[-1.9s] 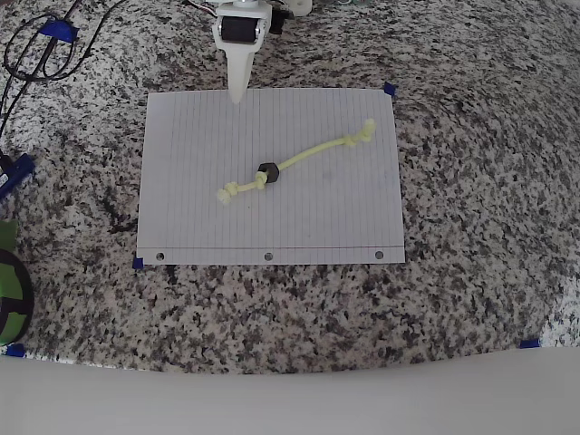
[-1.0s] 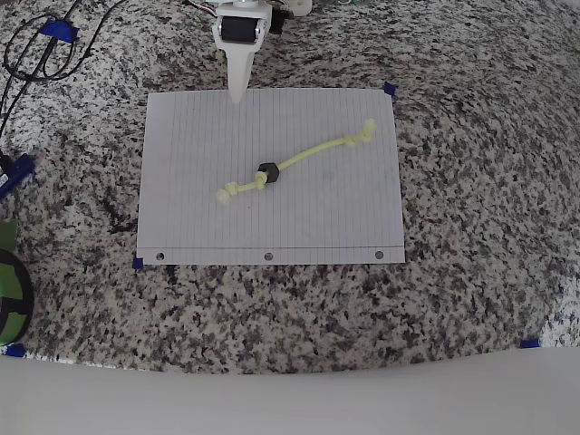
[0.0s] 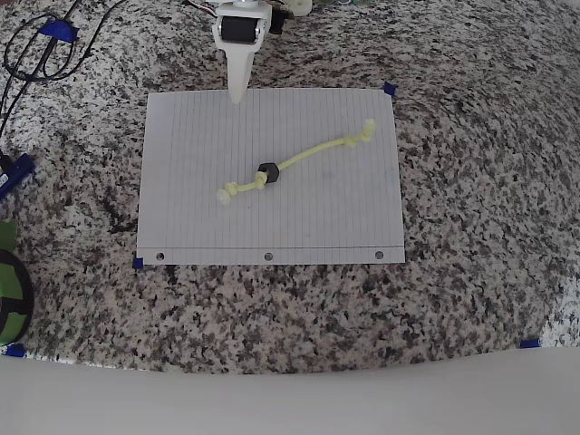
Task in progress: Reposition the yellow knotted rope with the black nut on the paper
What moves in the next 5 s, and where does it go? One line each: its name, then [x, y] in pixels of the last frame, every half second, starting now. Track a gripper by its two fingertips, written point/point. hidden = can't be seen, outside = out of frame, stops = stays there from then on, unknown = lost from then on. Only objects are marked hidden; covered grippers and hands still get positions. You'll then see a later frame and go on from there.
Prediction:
white robot gripper: [236, 102]/[237, 99] [236, 102]/[237, 99] [237, 102]/[238, 99] [237, 103]/[238, 100] [226, 98]/[228, 94] [220, 106]/[223, 101] [221, 137]/[224, 127] [223, 167]/[226, 154] [225, 189]/[228, 171] [228, 197]/[230, 176] [230, 201]/[231, 180]

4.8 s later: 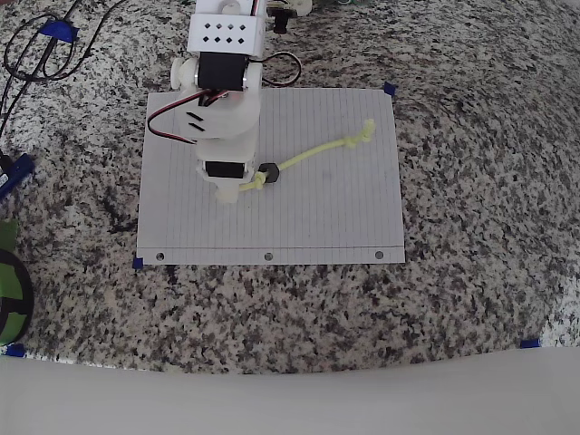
yellow knotted rope with black nut: [292, 161] [293, 161] [294, 160] [238, 156] [182, 152] [127, 148] [188, 162] [271, 170] [277, 170] [285, 172] [292, 173]
white robot gripper: [230, 202]/[232, 179] [229, 199]/[231, 182] [227, 197]/[229, 186] [180, 165]/[185, 157] [133, 134]/[140, 128] [86, 102]/[95, 99] [189, 137]/[195, 132] [314, 145]/[306, 137] [337, 144]/[325, 135] [298, 159]/[291, 147] [259, 173]/[258, 159]

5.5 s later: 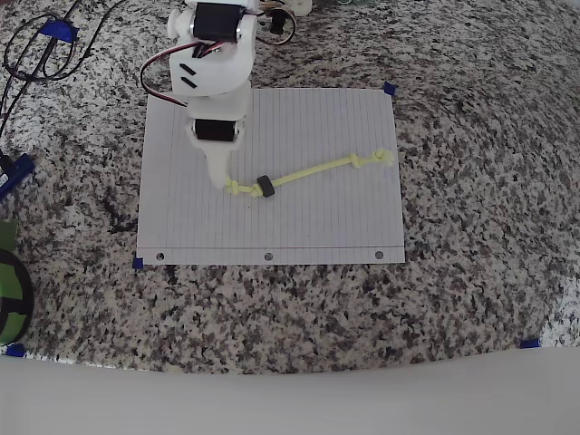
yellow knotted rope with black nut: [299, 174] [299, 173] [299, 174] [299, 174] [298, 171] [286, 178] [203, 169] [141, 144] [202, 160] [267, 172] [315, 173]
white robot gripper: [219, 188]/[224, 171] [221, 201]/[224, 179] [235, 202]/[237, 180] [235, 203]/[237, 180] [235, 197]/[236, 185] [214, 186]/[217, 179] [140, 143]/[149, 138] [95, 103]/[105, 98] [158, 123]/[166, 118] [255, 140]/[254, 134] [328, 140]/[319, 134]

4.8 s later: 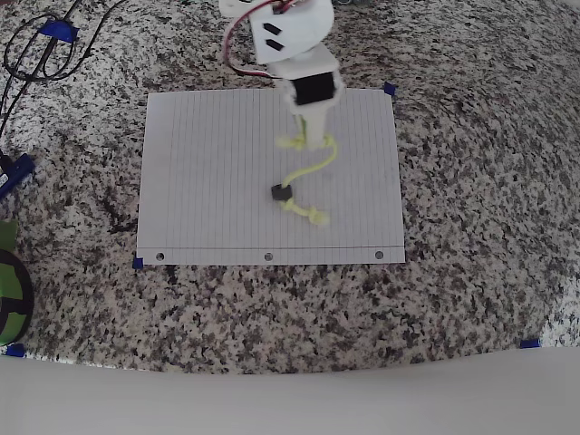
yellow knotted rope with black nut: [303, 176] [328, 167] [336, 157] [334, 150] [329, 143] [326, 139] stops
white robot gripper: [314, 149]/[307, 141] [345, 131]/[335, 126] [358, 123]/[347, 117] [343, 123]/[331, 114] [311, 133]/[297, 121] [276, 138]/[265, 127] [233, 138]/[235, 132] [244, 131]/[246, 126] [256, 124]/[256, 120] [262, 119]/[262, 114] [262, 114]/[262, 110]

